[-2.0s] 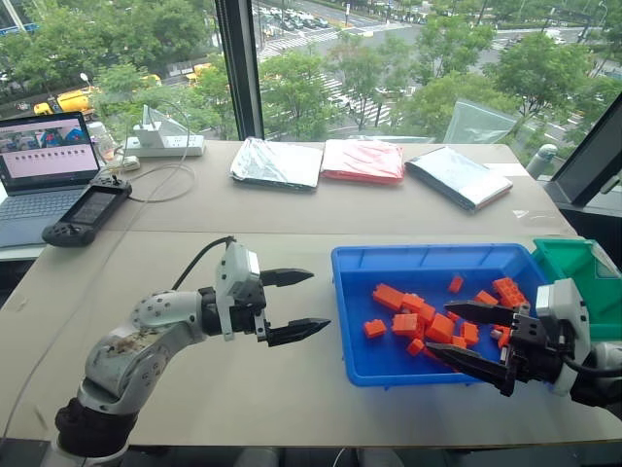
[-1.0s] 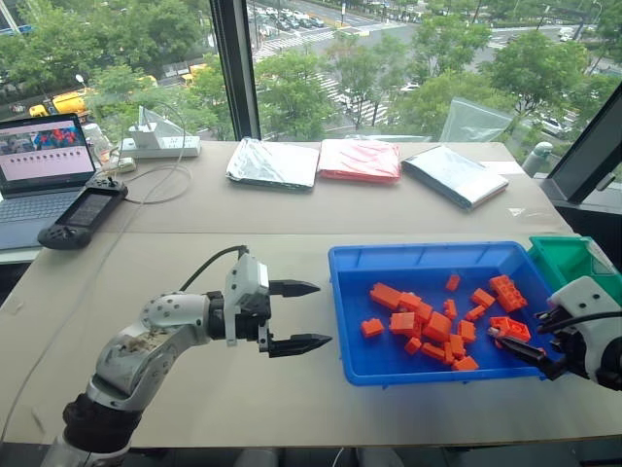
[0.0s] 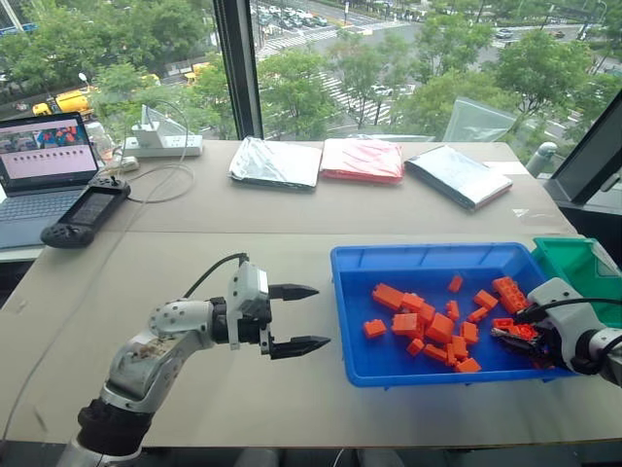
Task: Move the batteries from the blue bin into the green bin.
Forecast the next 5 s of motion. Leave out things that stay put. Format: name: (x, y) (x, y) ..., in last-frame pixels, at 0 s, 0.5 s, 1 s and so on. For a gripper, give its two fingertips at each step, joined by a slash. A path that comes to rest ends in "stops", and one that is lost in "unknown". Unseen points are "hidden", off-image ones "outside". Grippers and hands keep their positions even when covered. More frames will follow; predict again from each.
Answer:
silver battery: (508, 339) (508, 339) (508, 339) (508, 339) (506, 335) (505, 333) (510, 324) (522, 297) (605, 253) (595, 250) hidden
square orange brick: (521, 333) (521, 333) (501, 273) (510, 289) (471, 288) (463, 288) stops
left gripper: (320, 292)/(330, 340) (332, 290)/(346, 338) (335, 284)/(351, 332) stops
right gripper: (513, 319)/(492, 334) (513, 318)/(491, 332) (497, 262)/(471, 277) (504, 270)/(467, 286) (513, 304)/(485, 332) (508, 320)/(492, 338) (508, 316)/(498, 326) (520, 291)/(512, 299) (604, 251)/(597, 259) (590, 237)/(577, 250) (473, 293)/(450, 331)

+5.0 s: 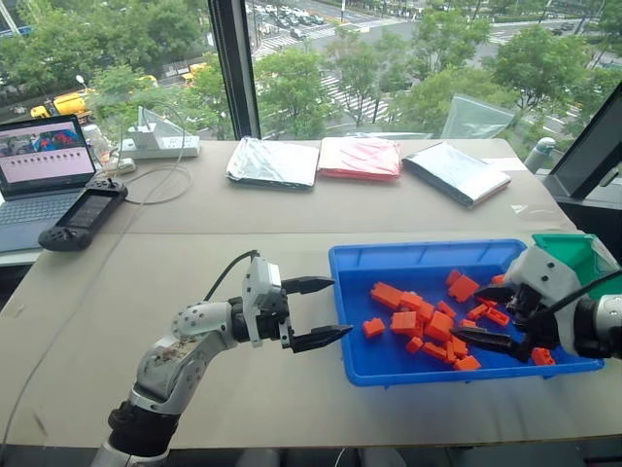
square orange brick: (464, 289) (464, 289) (464, 289) (464, 289) (464, 289) (464, 289) (464, 289) (464, 289) (464, 289) (477, 285) (537, 306)
rounded orange brick: (439, 328) (439, 328) (464, 323) (495, 316) (534, 316) (538, 331) stops
right gripper: (473, 293)/(450, 331) (453, 303)/(428, 340) (477, 302)/(452, 330) (507, 300)/(483, 320) (537, 300)/(518, 317) (523, 290)/(488, 315) (511, 290)/(478, 322) (482, 277)/(452, 302) (471, 277)/(449, 299) (480, 278)/(462, 292) (537, 294)/(520, 315)

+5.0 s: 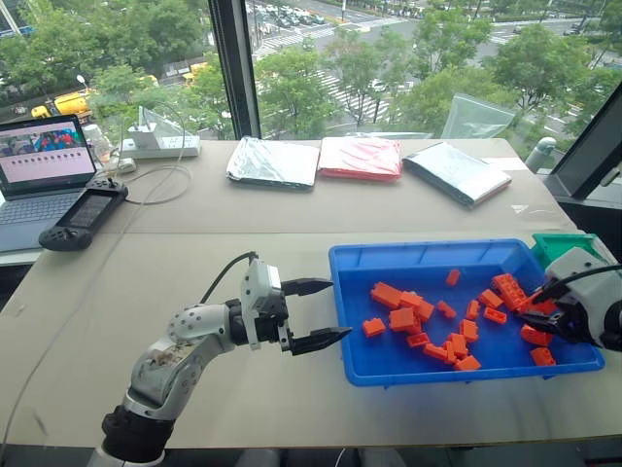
square orange brick: (537, 306) (505, 315) (504, 315) (504, 317) (503, 324) (502, 324) (506, 322) stops
long orange eight-stud brick: (511, 293) (511, 293) (511, 293) (510, 292) (502, 291) (501, 290) (493, 281) (533, 263) (500, 315) (489, 334) (493, 334)
right gripper: (537, 294)/(520, 315) (540, 285)/(509, 314) (535, 274)/(503, 303) (511, 270)/(485, 297) (511, 272)/(477, 304) (509, 271)/(479, 305) (505, 277)/(484, 291) (549, 261)/(523, 278) (521, 316)/(497, 331) (522, 276)/(485, 295) (510, 262)/(480, 278)

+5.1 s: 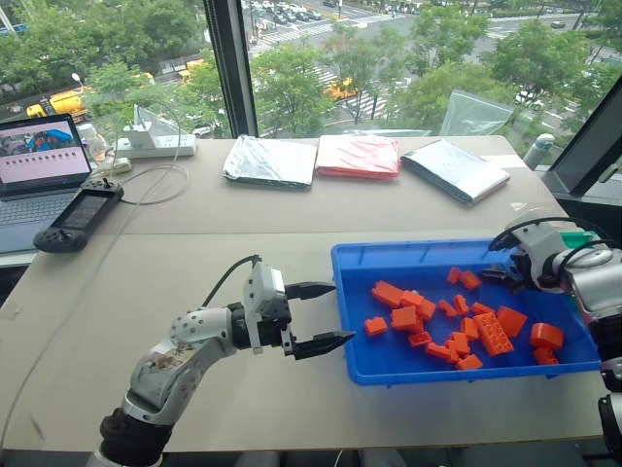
dark gray battery: (502, 273) (504, 274) (504, 277) (506, 282) (507, 287) (509, 288) (511, 277) (597, 250) (593, 300) hidden (601, 306)
right gripper: (507, 259)/(479, 274) (504, 267)/(476, 280) (501, 271)/(488, 282) (503, 276)/(491, 286) (507, 282)/(496, 291) (509, 283)/(499, 291) (509, 271)/(503, 278) (593, 246)/(584, 254) (593, 234)/(577, 248) (439, 275)/(414, 307) (415, 278)/(392, 307)

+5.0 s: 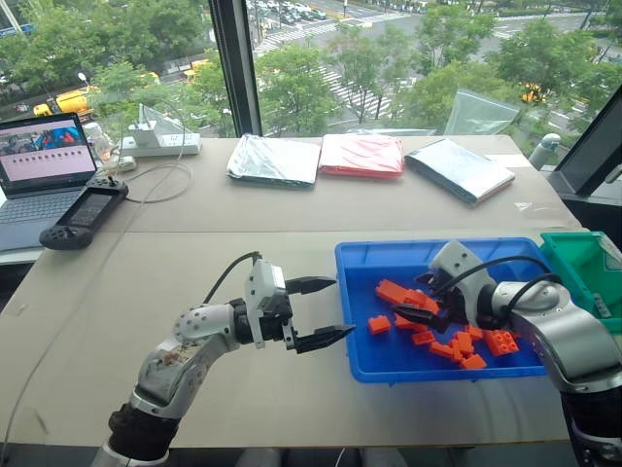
silver battery: hidden hidden (419, 302) (419, 302) (419, 302) (419, 302) (438, 280) (454, 263) hidden hidden hidden
small orange brick: (414, 299) (445, 292) (484, 284) (493, 298) hidden hidden hidden (485, 292) stops
right gripper: (415, 278)/(392, 307) (448, 277)/(428, 299) (488, 274)/(471, 286) (488, 279)/(469, 293) (451, 281)/(431, 302) (421, 288)/(400, 308) (438, 271)/(424, 282) (452, 257)/(442, 261) outside outside (451, 282)/(427, 316)

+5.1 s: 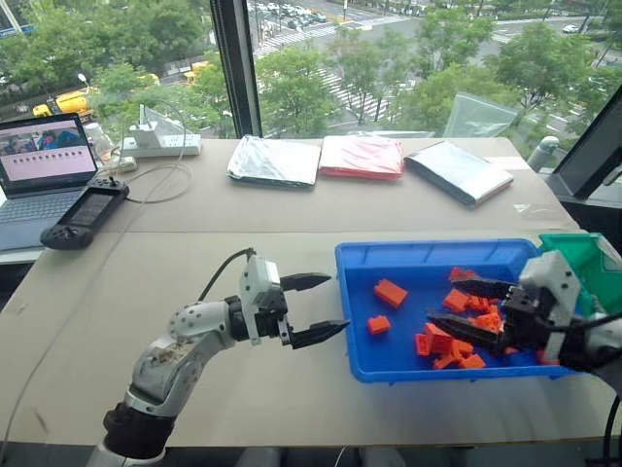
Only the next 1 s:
left gripper: (331, 277)/(350, 322) (320, 272)/(341, 313) (312, 246)/(317, 268)
right gripper: (451, 282)/(427, 316) (457, 280)/(432, 313) (474, 268)/(468, 283)

